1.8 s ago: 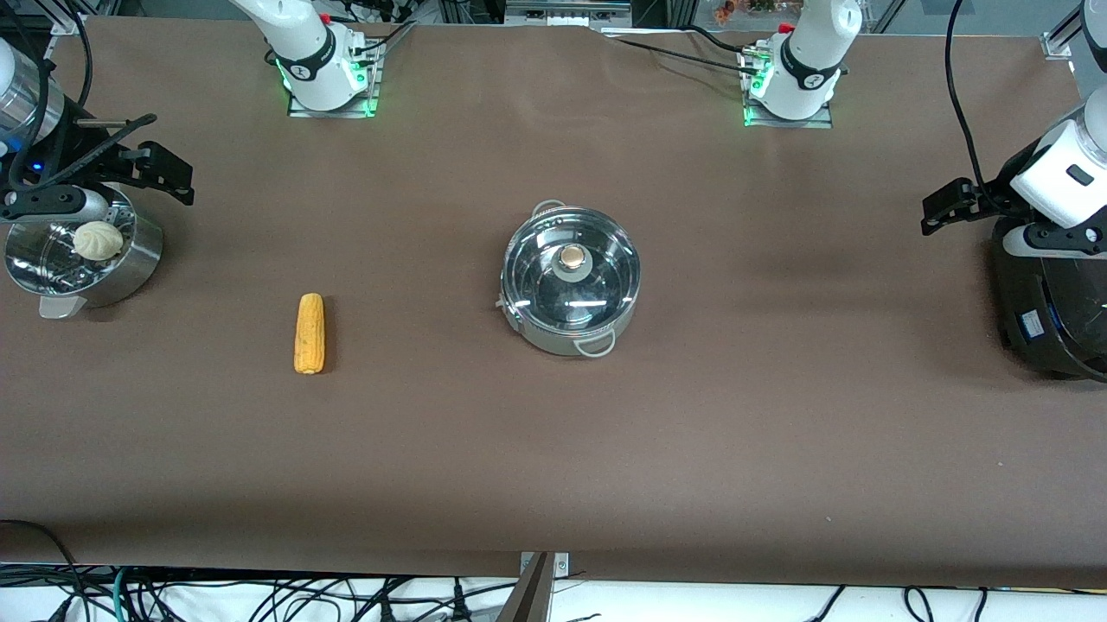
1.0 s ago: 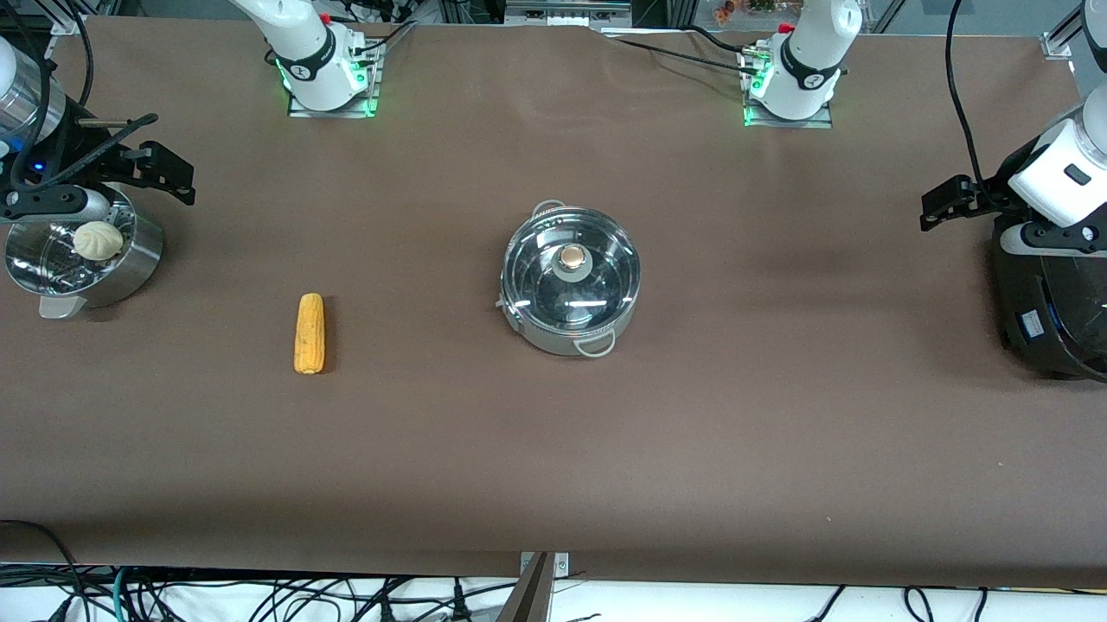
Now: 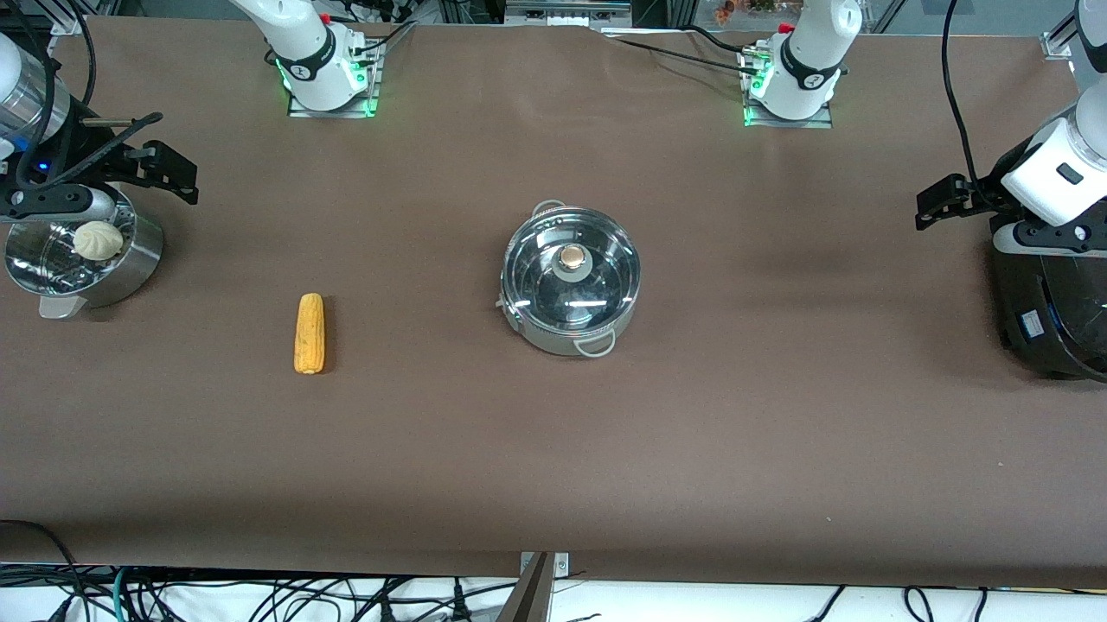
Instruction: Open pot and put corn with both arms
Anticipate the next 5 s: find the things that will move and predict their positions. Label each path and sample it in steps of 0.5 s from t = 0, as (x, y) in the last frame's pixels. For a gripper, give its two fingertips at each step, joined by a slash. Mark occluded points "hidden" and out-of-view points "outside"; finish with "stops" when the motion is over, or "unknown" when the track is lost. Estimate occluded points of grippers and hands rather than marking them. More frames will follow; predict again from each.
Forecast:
glass lid with knob: (571, 270) (571, 270) (571, 270) (571, 270) (571, 270) (571, 270) (571, 270) (571, 270) (572, 269) (585, 264) (634, 271)
robot's left gripper: (920, 223)/(990, 226) (918, 219)/(987, 223) (844, 202)/(910, 211) (673, 213)/(735, 211) (557, 246)/(614, 241) (541, 253)/(593, 250) (543, 255)/(594, 253) (544, 255)/(591, 252) (555, 256)/(584, 255) (554, 256)/(582, 254) (608, 244)/(640, 240)
robot's right gripper: (119, 200)/(192, 198) (119, 200)/(192, 198) (119, 200)/(192, 198) (118, 200)/(191, 199) (115, 206)/(188, 205) (112, 212)/(186, 210) (110, 215)/(184, 214) (110, 215)/(184, 214) (114, 220)/(187, 216) (150, 252)/(217, 247) (209, 296)/(266, 291)

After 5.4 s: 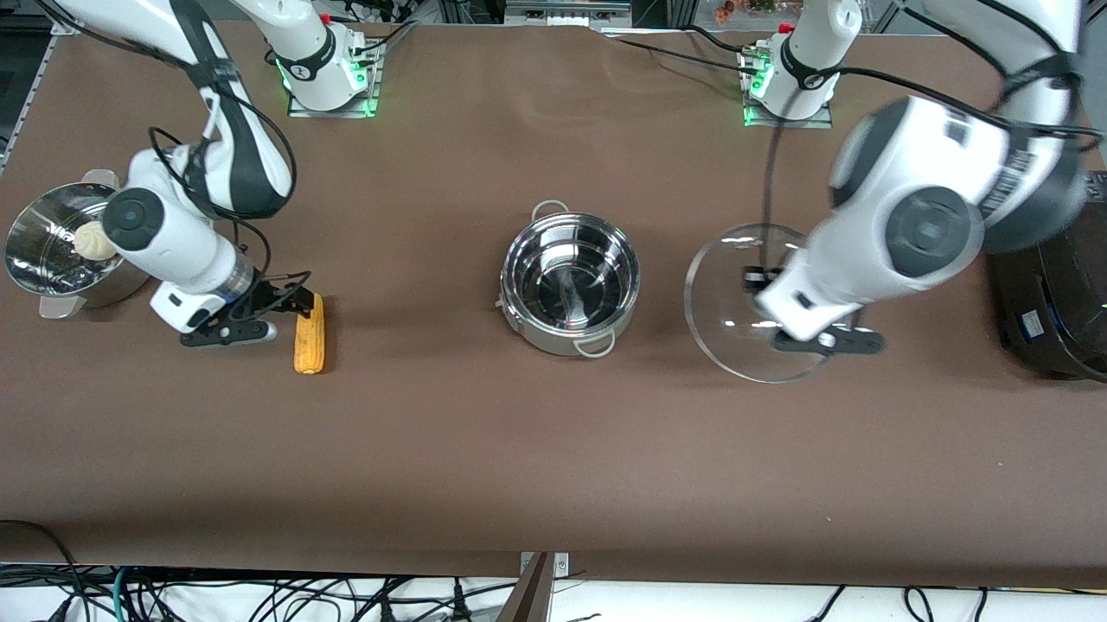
yellow corn cob: (310, 333) (310, 333) (311, 333) (307, 335) (328, 329) (384, 313) (483, 273) (554, 258) (570, 273) (562, 286) (563, 289)
glass lid with knob: (763, 302) (856, 318) (858, 332) (843, 327) (833, 326) stops
robot's left gripper: (757, 287)/(790, 288) (853, 305)/(883, 310) (855, 318)/(880, 325) (836, 313)/(860, 321) (830, 309)/(867, 322) (835, 302)/(885, 319) (874, 244)/(936, 263) (937, 219)/(1013, 236) (925, 238)/(996, 241) (907, 221)/(976, 224) (903, 215)/(971, 218)
robot's right gripper: (253, 320)/(304, 314) (284, 333)/(329, 327) (294, 334)/(323, 330) (302, 334)/(315, 333) (295, 333)/(306, 330) (371, 313)/(383, 312) (479, 262)/(491, 262) (565, 251)/(577, 253) (563, 267)/(577, 269) (555, 280)/(570, 282) (536, 284)/(580, 292)

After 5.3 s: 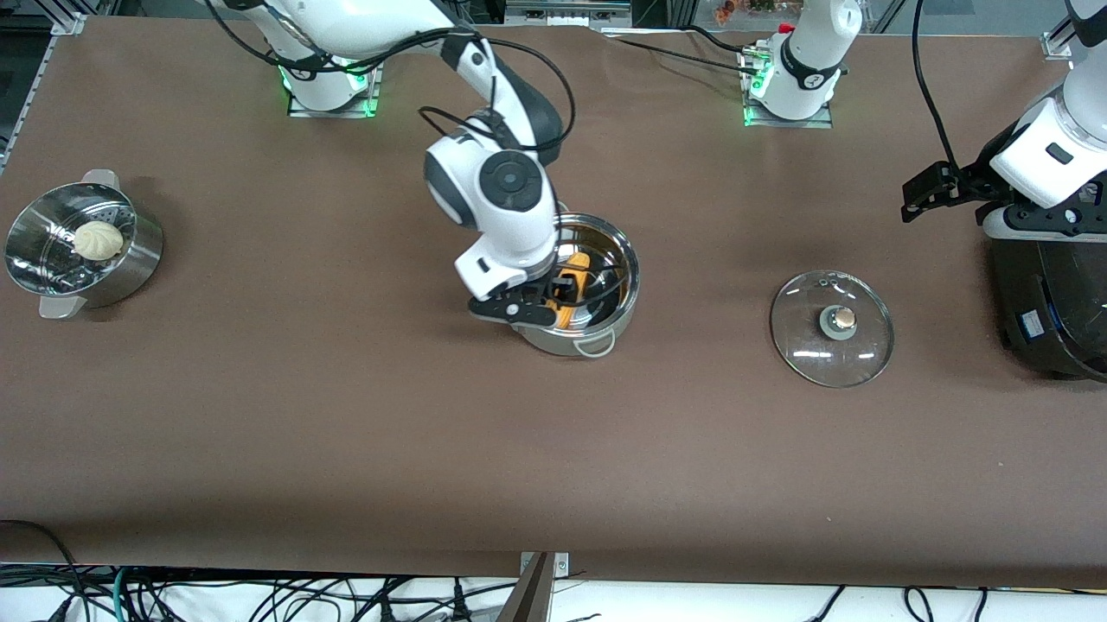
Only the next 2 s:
robot's right gripper: (503, 298)/(554, 306) (393, 314)/(451, 312) (272, 271)/(336, 266) (165, 223)/(234, 215) (142, 211)/(213, 203)

